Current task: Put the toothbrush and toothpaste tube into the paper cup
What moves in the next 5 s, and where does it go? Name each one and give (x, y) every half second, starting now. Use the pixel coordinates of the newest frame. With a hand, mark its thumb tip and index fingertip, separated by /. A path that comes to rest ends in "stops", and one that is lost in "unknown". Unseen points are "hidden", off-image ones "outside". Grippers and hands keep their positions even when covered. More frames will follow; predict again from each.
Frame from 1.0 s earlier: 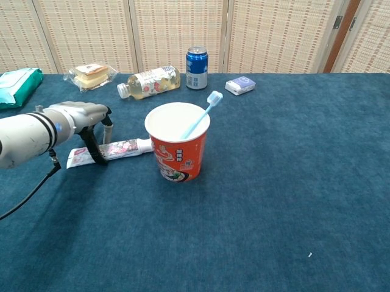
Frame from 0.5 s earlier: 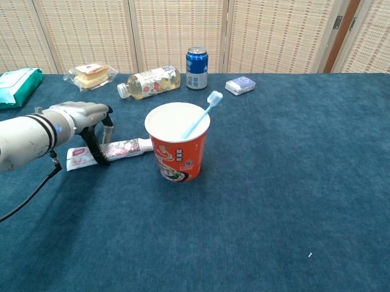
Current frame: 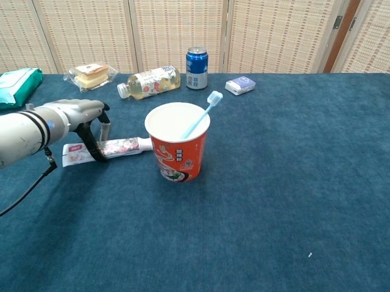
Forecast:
floral toothpaste tube: (108, 150) (97, 139) (91, 131) (87, 121) (80, 107) (66, 91) (51, 78) (53, 67) (76, 69) (97, 80) (116, 95)
five-fingered robot hand: (105, 161)/(102, 144) (97, 150)/(95, 133) (93, 141)/(90, 124) (90, 131)/(87, 112) (84, 118)/(81, 98) (70, 103)/(68, 82) (53, 91)/(52, 68) (53, 80)/(51, 55) (78, 83)/(77, 57) (104, 95)/(104, 69) (122, 108)/(121, 84)

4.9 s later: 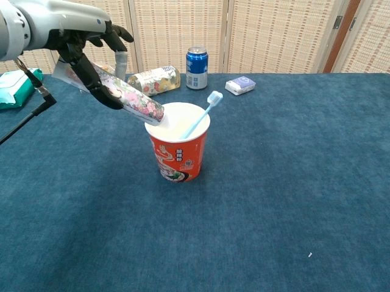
floral toothpaste tube: (113, 92) (124, 103) (146, 118) (160, 120) (167, 118) (162, 119) (152, 125) (160, 122) stops
light blue toothbrush: (193, 128) (193, 128) (192, 128) (194, 128) (192, 125) (185, 123) (177, 120) (182, 121) stops
five-fingered robot hand: (120, 106)/(119, 82) (129, 116)/(129, 92) (147, 130)/(146, 106) (161, 133)/(161, 109) (168, 130)/(167, 107) (165, 130)/(166, 106) (162, 131)/(168, 105) (159, 131)/(165, 105) (154, 125)/(169, 87) (115, 109)/(144, 41) (76, 97)/(113, 21)

